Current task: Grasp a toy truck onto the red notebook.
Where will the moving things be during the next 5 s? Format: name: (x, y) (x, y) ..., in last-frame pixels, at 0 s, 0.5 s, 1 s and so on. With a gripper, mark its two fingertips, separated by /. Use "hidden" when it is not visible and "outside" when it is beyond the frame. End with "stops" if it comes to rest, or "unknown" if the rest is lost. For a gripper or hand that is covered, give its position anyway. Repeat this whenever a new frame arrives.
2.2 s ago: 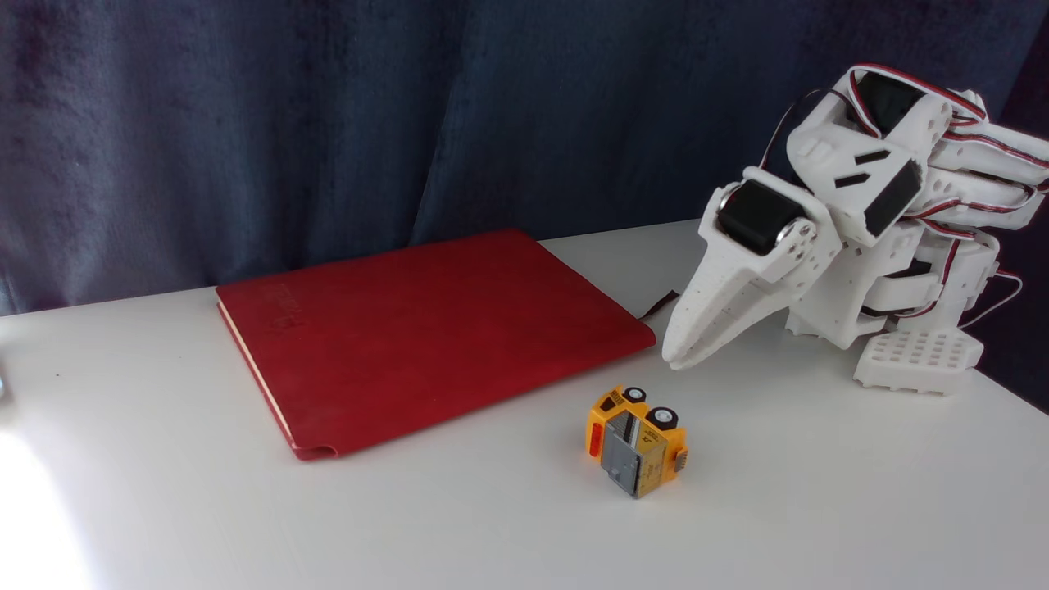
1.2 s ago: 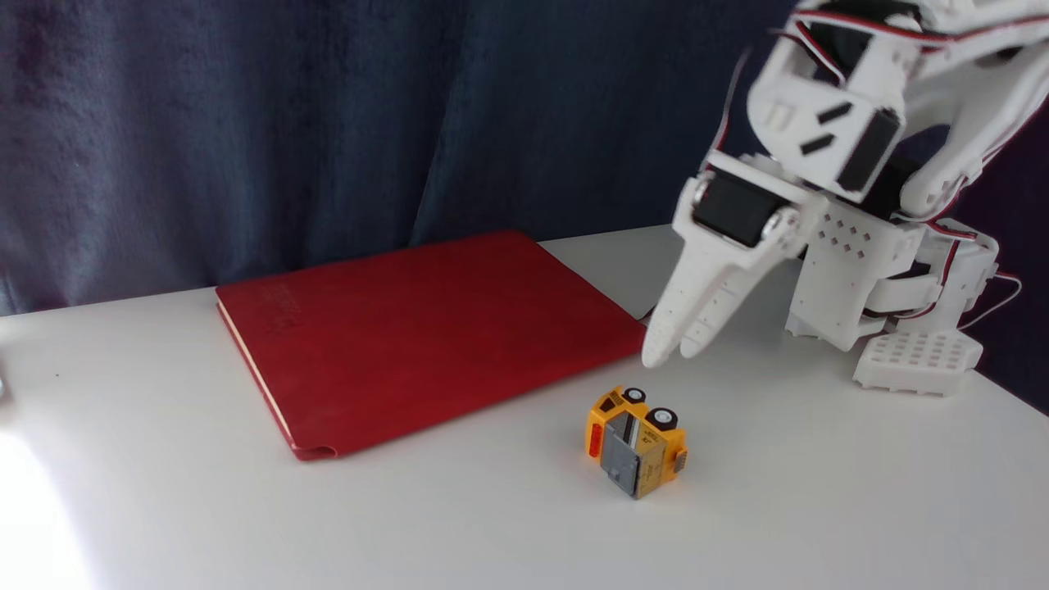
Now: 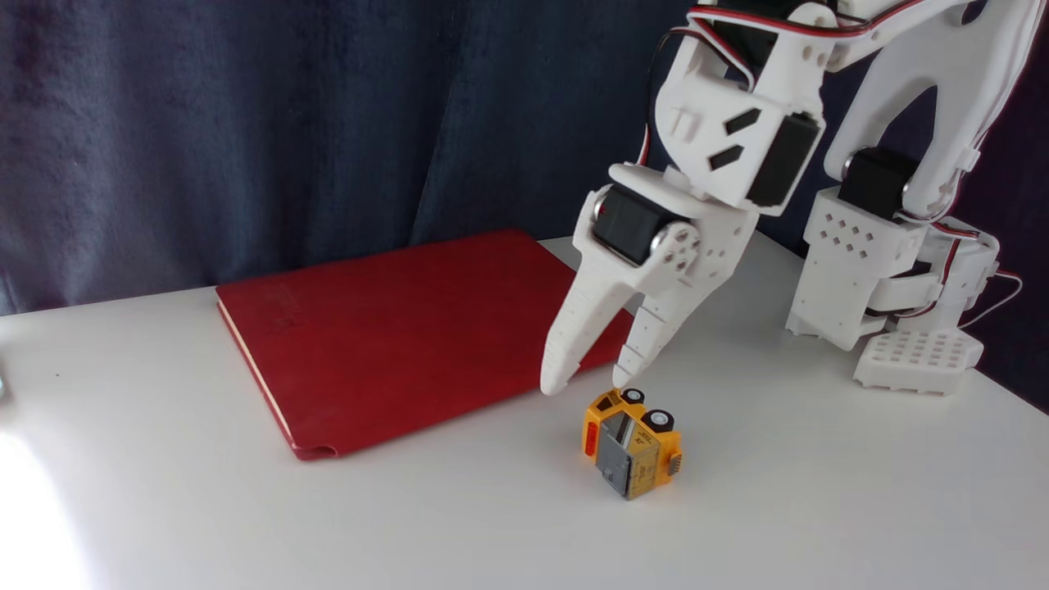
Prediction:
yellow toy truck: (631, 442) (637, 445) (643, 447) (646, 447) (646, 447) (647, 446) (636, 428) (570, 347) (503, 265) (508, 274) (508, 273)
gripper: (609, 397)/(569, 398) (630, 397)/(590, 396) (675, 439)/(640, 448) (699, 439)/(673, 463) (684, 446)/(665, 479) (643, 435)/(623, 466) (644, 435)/(635, 449) (605, 254)/(595, 260) (497, 259)/(483, 266) (504, 283)/(484, 293) (536, 218)/(517, 229)

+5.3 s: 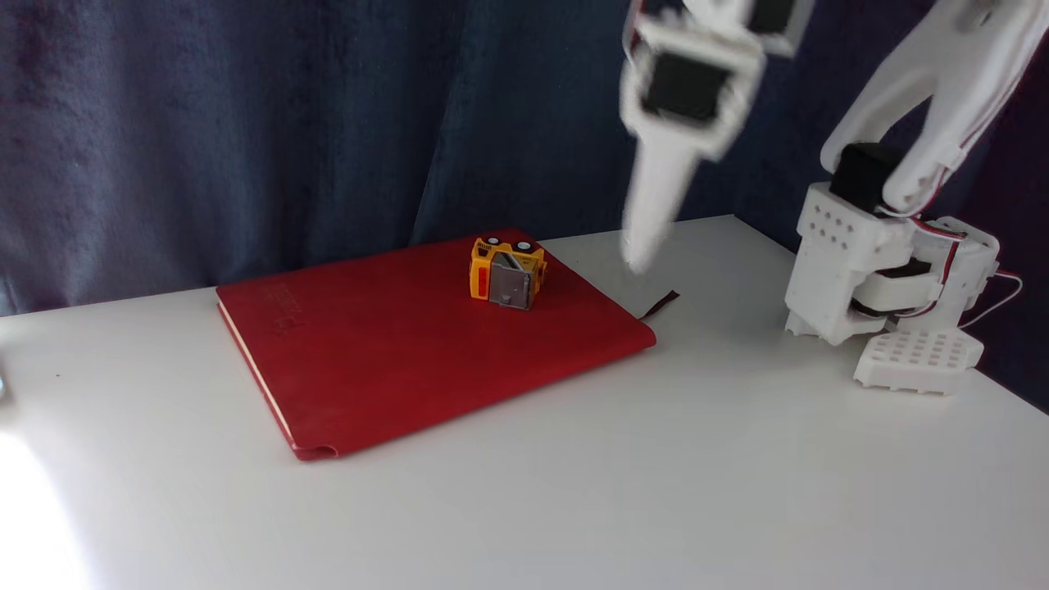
gripper: (627, 241)/(618, 250) (679, 407)/(679, 407) (654, 375)/(654, 375) (653, 340)/(653, 340) (643, 334)/(643, 334) stops

